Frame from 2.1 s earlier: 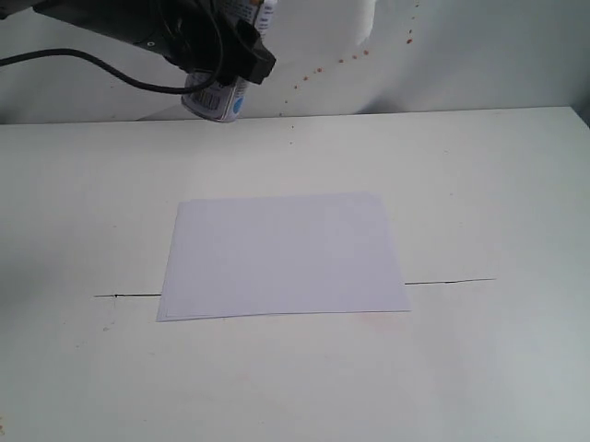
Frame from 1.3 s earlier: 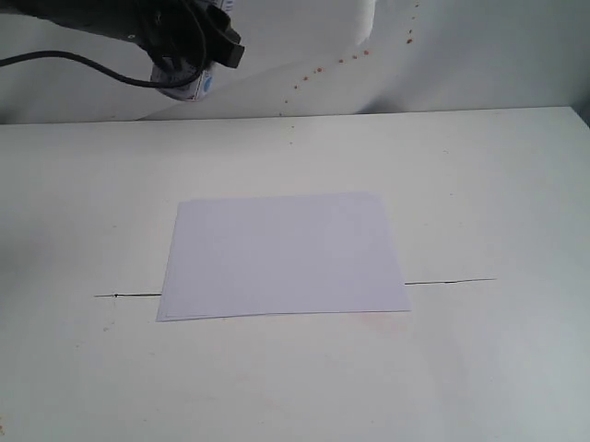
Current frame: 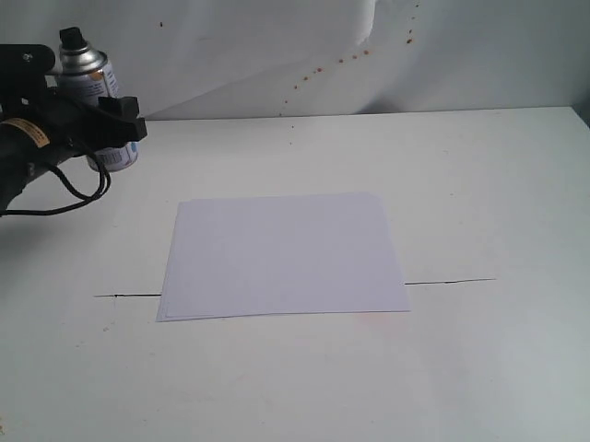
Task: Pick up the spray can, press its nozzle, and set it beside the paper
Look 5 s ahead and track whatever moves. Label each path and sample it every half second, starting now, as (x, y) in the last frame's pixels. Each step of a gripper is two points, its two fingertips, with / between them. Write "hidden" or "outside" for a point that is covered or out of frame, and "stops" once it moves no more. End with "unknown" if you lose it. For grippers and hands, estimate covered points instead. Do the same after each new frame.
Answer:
spray can with black nozzle: (98, 104) (117, 139) (128, 160) (129, 165) stops
robot's left gripper: (91, 101)/(138, 104) (103, 136)/(146, 138) (132, 157)/(170, 163) (126, 156)/(162, 163) (129, 157)/(168, 162) (115, 146)/(170, 148) (107, 121)/(163, 127) (83, 54)/(144, 65) outside outside outside

